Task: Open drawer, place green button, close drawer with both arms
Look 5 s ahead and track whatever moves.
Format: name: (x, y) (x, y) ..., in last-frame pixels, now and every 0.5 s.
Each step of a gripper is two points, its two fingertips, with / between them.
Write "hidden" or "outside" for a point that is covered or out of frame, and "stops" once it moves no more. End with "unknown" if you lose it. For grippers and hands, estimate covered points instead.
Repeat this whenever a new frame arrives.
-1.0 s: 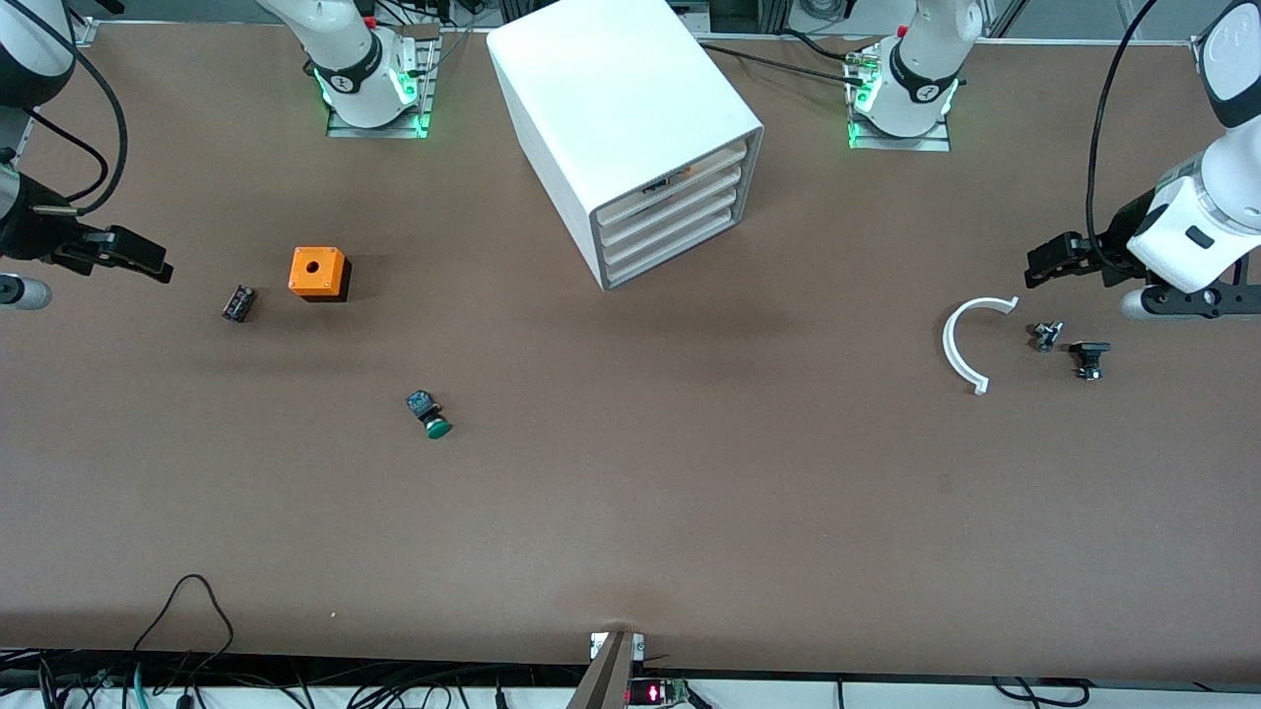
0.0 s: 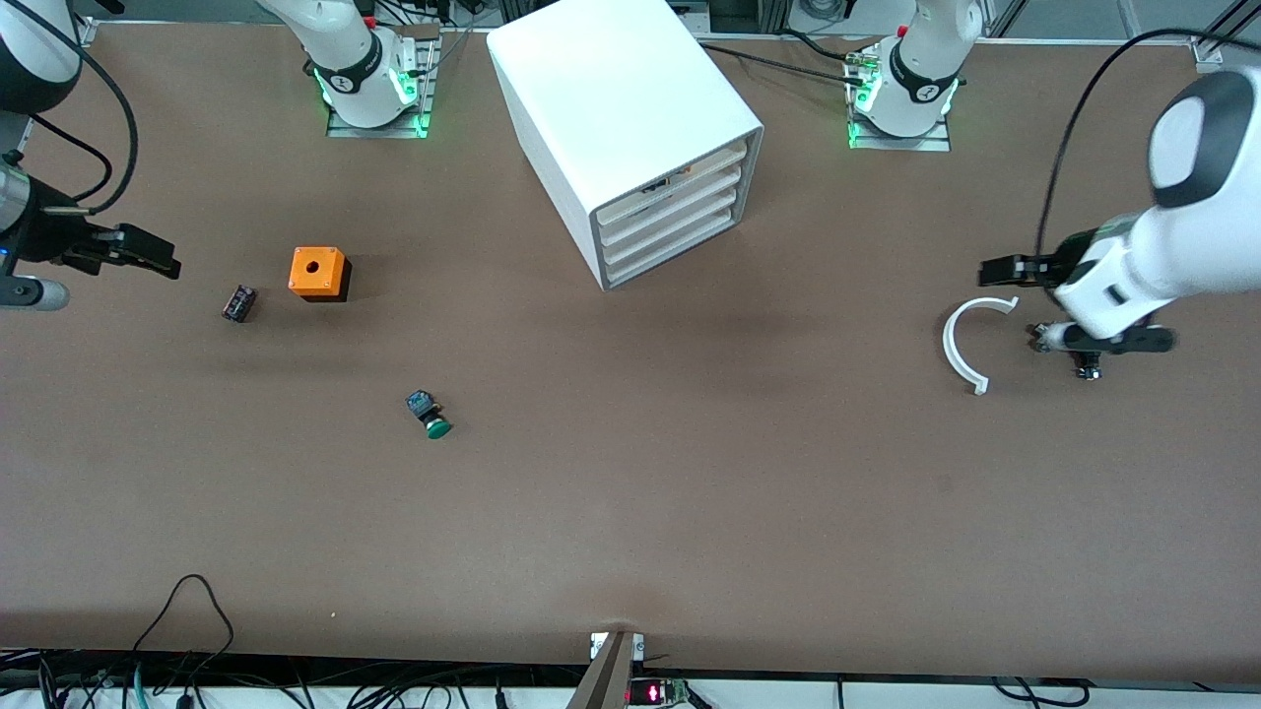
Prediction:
green push button: (428, 414) (428, 414) (428, 414) (428, 414) (428, 414) (430, 414) (485, 428) (591, 380) (666, 321) (676, 300) (685, 279)
white drawer: (646, 187) (646, 187) (646, 187) (646, 187) (647, 187) (657, 202) (685, 245) (696, 262) stops
robot's left gripper: (984, 279)/(1048, 281) (861, 273)/(915, 281) (772, 276)/(813, 278) (687, 248)/(725, 253) (676, 222)/(709, 230) (698, 240)/(710, 245) (749, 302)/(768, 307) (887, 320)/(941, 344) (1013, 253)/(1088, 269) stops
robot's right gripper: (101, 268)/(174, 272) (199, 336)/(268, 333) (302, 380)/(362, 371) (372, 406)/(424, 387) (388, 423)/(435, 401) (411, 417)/(432, 407) (441, 441)/(462, 427) (579, 397)/(591, 373) (675, 314)/(674, 292) (678, 291)/(671, 270) (682, 288)/(674, 268)

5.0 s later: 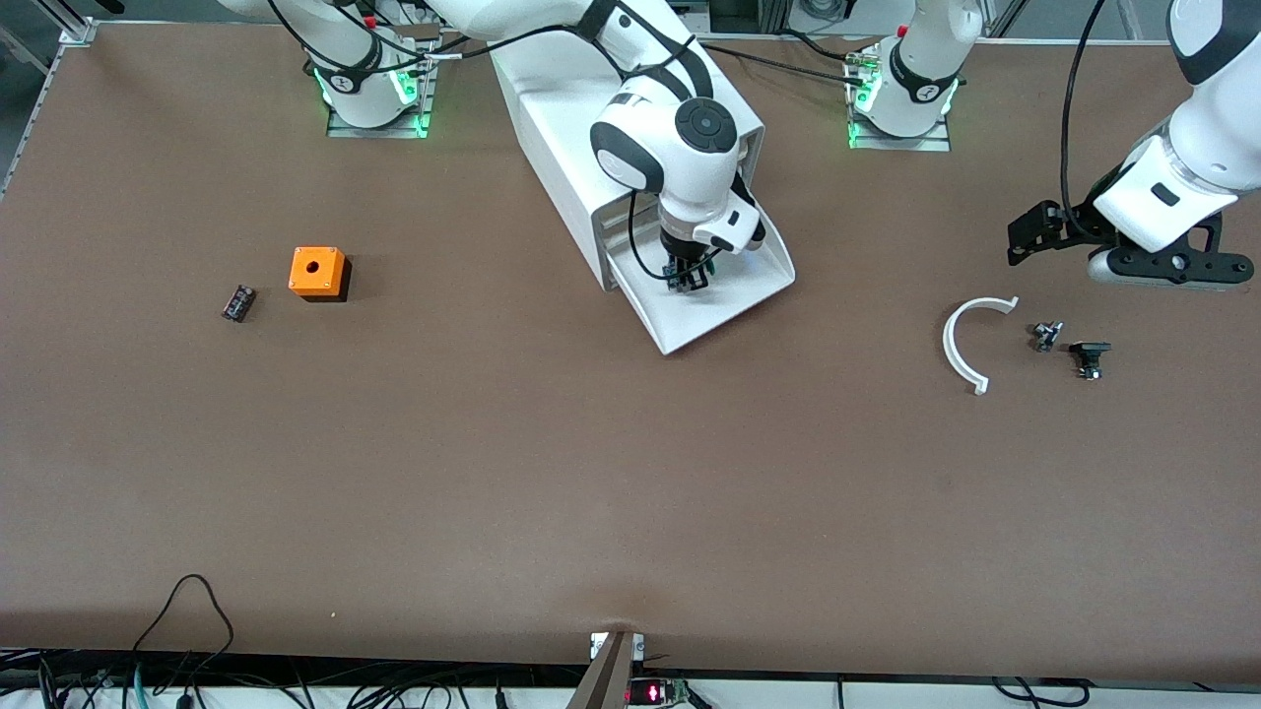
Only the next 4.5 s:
white drawer: (696, 262) (696, 262) (696, 262) (693, 258) (664, 215) (646, 187) stops
robot's left gripper: (1012, 259)/(1087, 264) (993, 279)/(1063, 284) (904, 344)/(963, 338) (755, 349)/(802, 338) (680, 272)/(727, 267) (670, 247)/(718, 245) (804, 340)/(853, 330) (984, 259)/(1051, 254) (1009, 243)/(1078, 236) (1013, 242)/(1083, 235)
robot's right gripper: (681, 288)/(673, 269) (693, 293)/(690, 246) (610, 325)/(636, 271) (480, 353)/(545, 325) (382, 383)/(450, 387) (230, 378)/(296, 398) (103, 312)/(173, 332) (78, 278)/(154, 286) (83, 255)/(159, 263) (83, 258)/(159, 264)

